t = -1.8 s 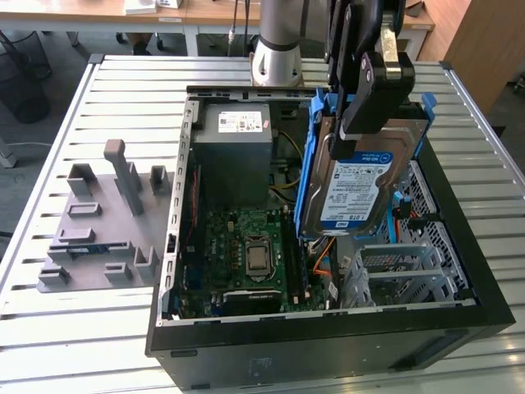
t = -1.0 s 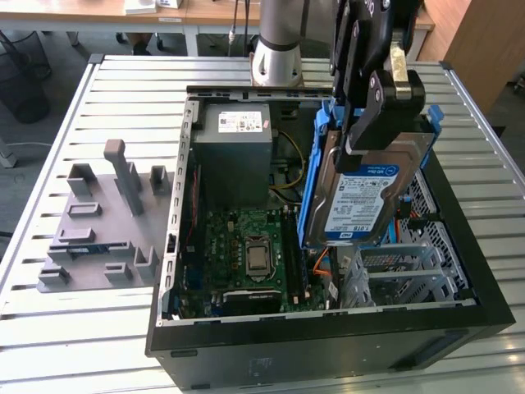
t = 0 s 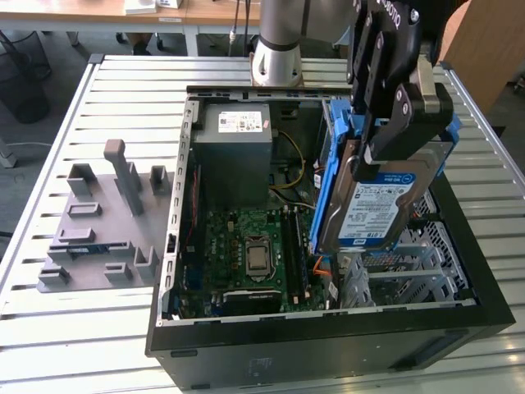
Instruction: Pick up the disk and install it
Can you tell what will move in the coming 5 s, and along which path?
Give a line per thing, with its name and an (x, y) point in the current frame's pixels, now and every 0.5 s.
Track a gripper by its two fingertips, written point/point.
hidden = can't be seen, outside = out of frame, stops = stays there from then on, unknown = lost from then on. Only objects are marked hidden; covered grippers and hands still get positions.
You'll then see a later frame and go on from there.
hard disk in blue caddy: (377, 189) (383, 193) (389, 197) (396, 197) (404, 198) (412, 198) (419, 199) (425, 201) (428, 202) (430, 204) (432, 206)
black robot gripper: (364, 179)/(361, 163) (370, 183)/(367, 168) (376, 188)/(372, 172) (385, 189)/(381, 173) (394, 190)/(390, 174) (404, 190)/(399, 175) (413, 191)/(408, 175) (420, 193)/(414, 178) (424, 195)/(418, 179) (426, 197)/(421, 181) (428, 199)/(422, 183)

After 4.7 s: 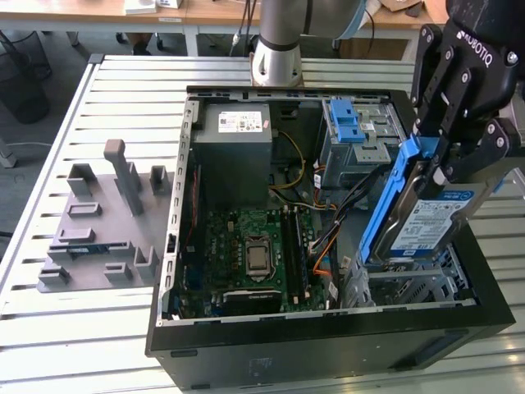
hard disk in blue caddy: (431, 205) (432, 207) (432, 208) (433, 209) (433, 211) (433, 212) (432, 215) (430, 218) (429, 220) (426, 223) (424, 226)
black robot gripper: (427, 198)/(422, 182) (428, 199)/(422, 184) (428, 201)/(422, 185) (429, 202)/(423, 186) (429, 203)/(423, 188) (428, 206)/(422, 190) (428, 209)/(422, 193) (426, 211)/(420, 196) (424, 214)/(419, 200) (421, 219)/(416, 204) (419, 223)/(413, 209)

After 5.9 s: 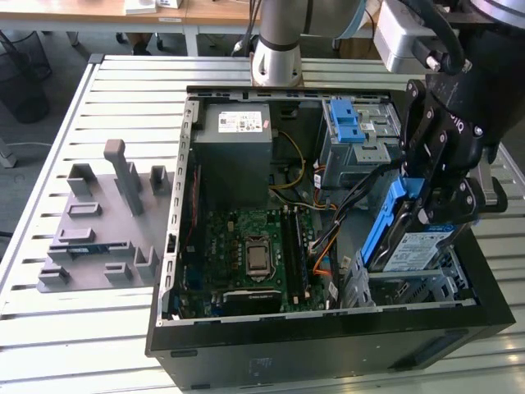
hard disk in blue caddy: (419, 231) (417, 234) (415, 237) (413, 240) (412, 241) (410, 243) (409, 245) (408, 246) (407, 248) (405, 250) (404, 252)
black robot gripper: (413, 231)/(409, 217) (412, 234)/(407, 220) (409, 237)/(404, 223) (408, 240)/(403, 226) (406, 242)/(402, 229) (404, 244)/(400, 231) (403, 246)/(399, 233) (401, 248)/(397, 235) (400, 250)/(396, 238) (399, 252)/(395, 240) (398, 254)/(394, 241)

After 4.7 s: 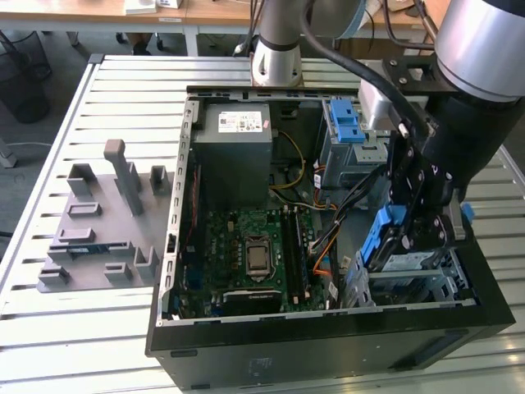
hard disk in blue caddy: (404, 251) (404, 252) (403, 254) (402, 255) (401, 256) (400, 257) (399, 258) (399, 258) (390, 273) (385, 282) (385, 282)
black robot gripper: (399, 253)/(395, 240) (398, 254)/(394, 242) (397, 256)/(393, 243) (396, 257)/(392, 245) (395, 258)/(391, 246) (394, 259)/(391, 247) (394, 260)/(390, 248) (394, 260)/(390, 248) (395, 263)/(387, 238) (394, 262)/(386, 235) (392, 254)/(388, 242)

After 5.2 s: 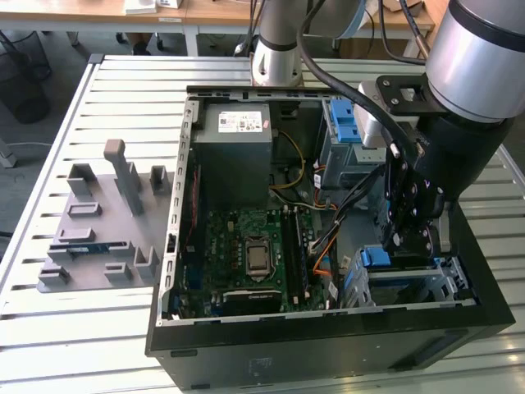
black robot gripper: (390, 250)/(389, 245) (390, 250)/(389, 245) (390, 250)/(389, 245) (390, 250)/(389, 245) (394, 250)/(392, 245) (402, 250)/(400, 245) (406, 248)/(404, 244) (410, 247)/(409, 242) (413, 245)/(411, 240) (415, 242)/(414, 238) (417, 240)/(416, 235)

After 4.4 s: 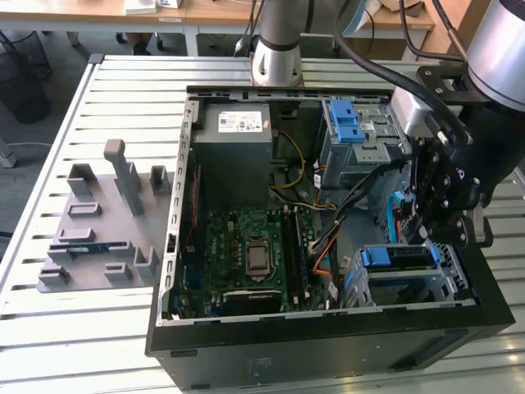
black robot gripper: (415, 243)/(413, 238) (417, 240)/(415, 235) (418, 237)/(417, 232) (418, 232)/(416, 227) (417, 229)/(416, 224) (416, 227)/(415, 222) (416, 227)/(415, 222) (417, 228)/(416, 223) (418, 230)/(417, 225) stops

